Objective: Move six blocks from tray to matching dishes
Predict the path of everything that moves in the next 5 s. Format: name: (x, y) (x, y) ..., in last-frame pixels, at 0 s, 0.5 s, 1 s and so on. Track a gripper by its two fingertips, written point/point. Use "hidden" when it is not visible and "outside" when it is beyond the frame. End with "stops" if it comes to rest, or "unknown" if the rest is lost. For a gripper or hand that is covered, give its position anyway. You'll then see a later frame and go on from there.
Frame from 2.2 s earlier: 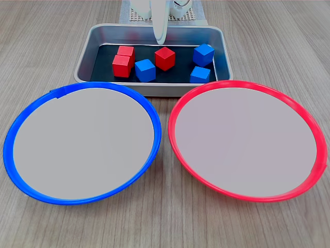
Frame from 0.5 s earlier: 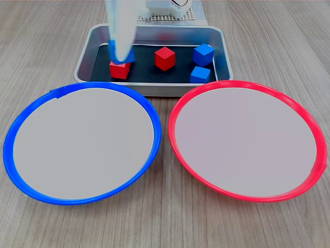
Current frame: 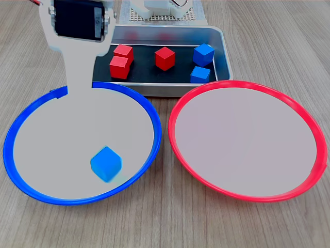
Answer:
blue block: (106, 164) (90, 159) (90, 159) (90, 159) (90, 159) (90, 159) (90, 159) (90, 159) (90, 159) (90, 160) (91, 162)
blue block: (200, 76) (200, 76) (200, 76) (200, 76) (200, 76) (200, 76) (197, 76) (190, 74) (130, 104) (93, 132) (102, 140)
red block: (120, 68) (120, 68) (120, 68) (159, 46) (229, 114) (250, 155) (246, 164) stops
white robot gripper: (84, 113)/(81, 127) (101, 37)/(113, 42) (106, 58)/(136, 65) (147, 40)/(172, 49) (203, 85)/(245, 96) (197, 74)/(233, 84) (176, 50)/(198, 59) (180, 65)/(198, 74) (123, 92)/(127, 104) (86, 76)/(82, 83) (104, 31)/(102, 35)

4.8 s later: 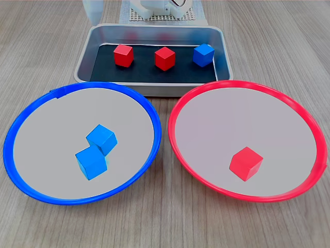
red block: (123, 56) (123, 56) (125, 55) (153, 47) (230, 124) (247, 144) (247, 144) (247, 144) (246, 145) (245, 147) (244, 149)
red block: (165, 59) (165, 59) (165, 59) (165, 59) (165, 59) (165, 59) (165, 59) (165, 59) (187, 83) (208, 106) (230, 130)
white robot gripper: (96, 25)/(94, 23) (116, 41)/(114, 54) (124, 48)/(119, 59) (150, 42)/(147, 52) (204, 90)/(219, 98) (175, 48)/(183, 52) (160, 44)/(173, 50) (154, 55)/(176, 67) (161, 48)/(180, 59) (167, 40)/(184, 51) (173, 33)/(188, 44)

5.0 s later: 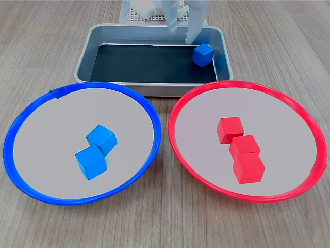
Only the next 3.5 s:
blue block: (204, 55) (191, 45) (179, 35) (152, 59) (115, 104) (78, 149) stops
white robot gripper: (173, 33)/(188, 44) (170, 31)/(184, 43) (166, 29)/(180, 42) (161, 26)/(171, 36) (154, 23)/(158, 27) (148, 19)/(145, 17) (150, 34)/(147, 31) (151, 43)/(148, 39)

